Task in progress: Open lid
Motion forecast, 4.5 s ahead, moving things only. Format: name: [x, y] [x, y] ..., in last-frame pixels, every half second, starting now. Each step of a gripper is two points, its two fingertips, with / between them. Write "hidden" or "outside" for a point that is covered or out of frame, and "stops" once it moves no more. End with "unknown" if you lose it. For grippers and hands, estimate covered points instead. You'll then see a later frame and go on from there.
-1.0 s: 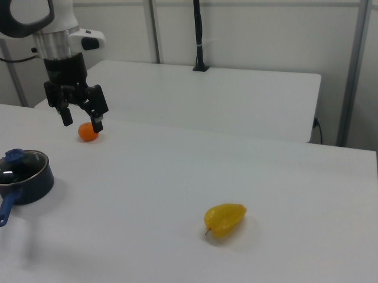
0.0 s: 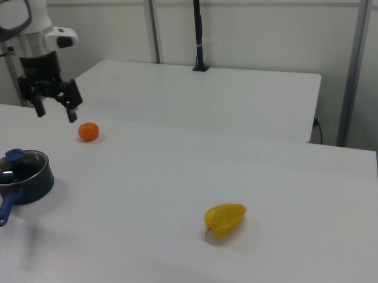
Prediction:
glass lid with blue knob: [17, 167] [17, 167] [17, 167] [16, 167] [15, 164] [13, 162] [41, 151] [72, 168] [104, 192] [116, 203]
black robot gripper: [41, 116]/[73, 121] [27, 129]/[58, 133] [13, 142]/[43, 144] [0, 155]/[29, 156] [0, 155]/[24, 154] [1, 156]/[20, 153] [25, 143]/[45, 144] [56, 160]/[75, 162] [90, 184]/[107, 187] [100, 190]/[122, 196]

